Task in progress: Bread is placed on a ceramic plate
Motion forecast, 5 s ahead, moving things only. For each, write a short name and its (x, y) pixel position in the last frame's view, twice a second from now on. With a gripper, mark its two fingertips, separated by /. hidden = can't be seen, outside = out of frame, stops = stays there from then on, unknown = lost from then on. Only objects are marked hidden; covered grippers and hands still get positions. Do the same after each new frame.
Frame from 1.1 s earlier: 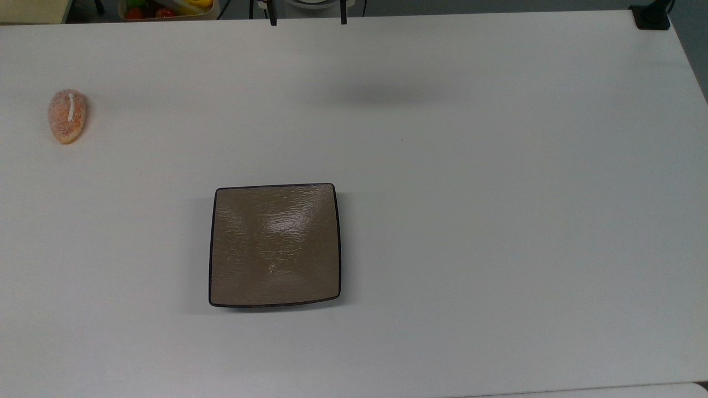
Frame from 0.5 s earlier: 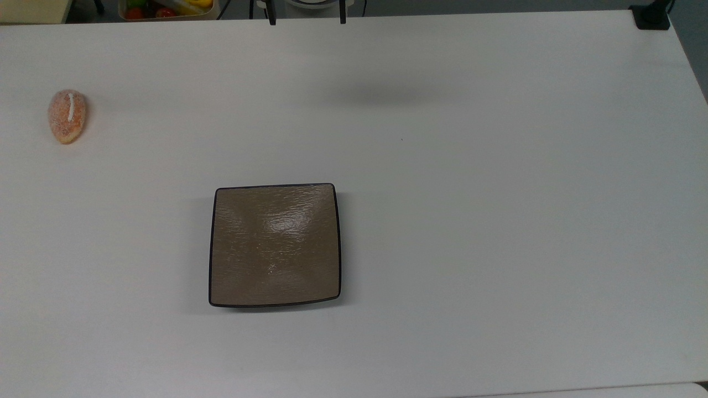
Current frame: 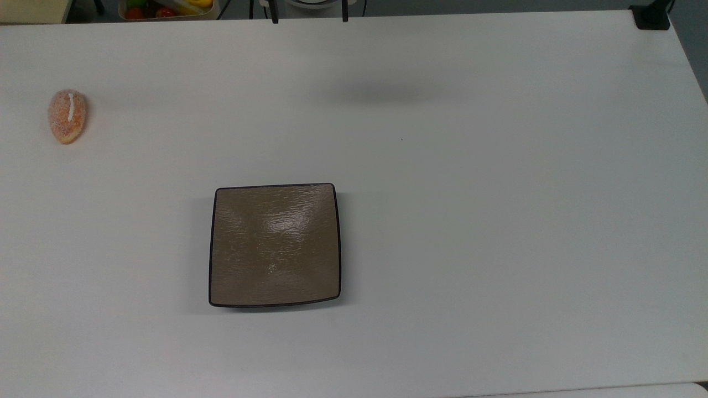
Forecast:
gripper: (278, 18)/(342, 17) (258, 1)/outside outside outside (31, 21)/(90, 22) (34, 61)/(87, 62) (40, 93)/(90, 94) (44, 102)/(94, 105) (46, 106)/(94, 107) (59, 110)/(87, 111) (70, 105)/(81, 105)

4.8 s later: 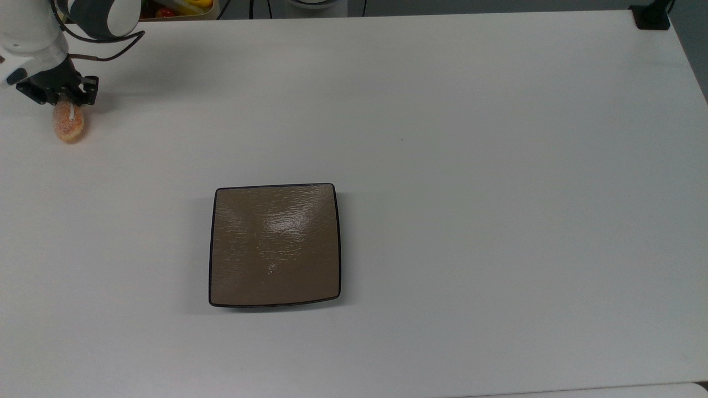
oval bread roll: (69, 116) (85, 93) (160, 59) (229, 87) (266, 176) (274, 230) (277, 246) (282, 248) stops
gripper: (67, 110)/(79, 110) (85, 89)/(98, 89) (157, 54)/(173, 51) (229, 79)/(245, 75) (262, 184)/(280, 182) (266, 235)/(284, 233) (262, 246)/(292, 242) (248, 245)/(301, 238) (229, 186)/(290, 182) (231, 38)/(294, 47) outside

